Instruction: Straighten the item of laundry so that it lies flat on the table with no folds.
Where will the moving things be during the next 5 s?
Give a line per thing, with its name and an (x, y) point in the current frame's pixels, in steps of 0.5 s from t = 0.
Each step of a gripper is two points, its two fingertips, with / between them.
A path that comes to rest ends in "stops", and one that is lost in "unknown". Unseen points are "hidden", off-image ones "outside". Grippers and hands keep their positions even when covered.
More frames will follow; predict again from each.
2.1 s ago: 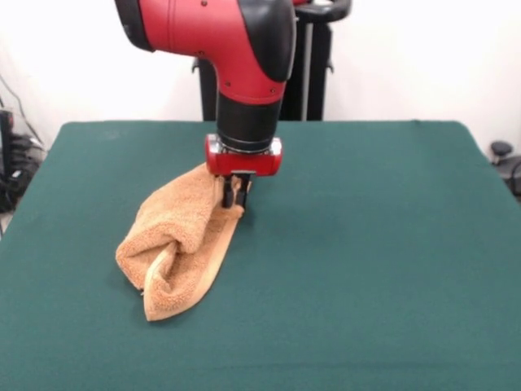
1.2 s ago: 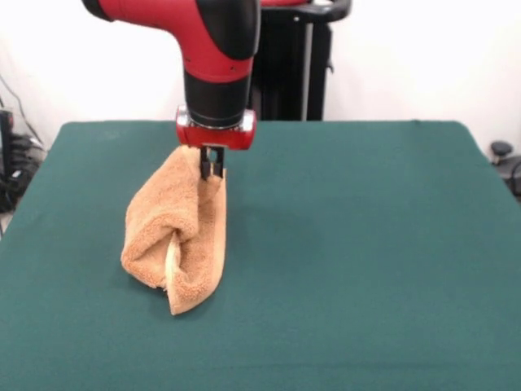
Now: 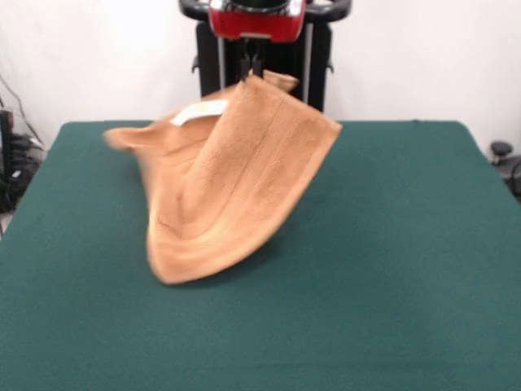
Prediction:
orange towel: (225, 171) (244, 168) (246, 168) (248, 172) (251, 178) (262, 196) (272, 213) stops
gripper: (252, 79)/(252, 79) (260, 60)/(260, 60) (262, 64)/(262, 64) (261, 71)/(261, 71) (262, 76)/(262, 76) (283, 92)/(251, 89) (287, 98)/(256, 95) (286, 106)/(255, 103) (308, 116)/(278, 113) (338, 130)/(308, 125) (331, 157)/(300, 152)

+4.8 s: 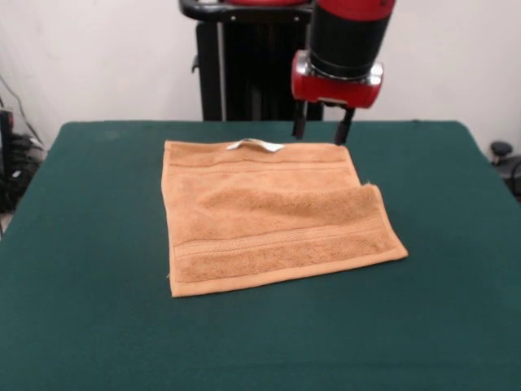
orange towel: (272, 213) (272, 213) (272, 213) (272, 213) (272, 213) (272, 213) (271, 214) (270, 216) (267, 221) (264, 235) (252, 290)
gripper: (333, 143)/(303, 138) (331, 171)/(300, 166) (331, 200)/(300, 195) (327, 225)/(298, 219) (324, 241)/(295, 235) (324, 242)/(296, 236) (323, 243)/(296, 233) (323, 243)/(308, 219) (317, 253)/(307, 225) (301, 281)/(285, 256) (276, 360)/(253, 340)

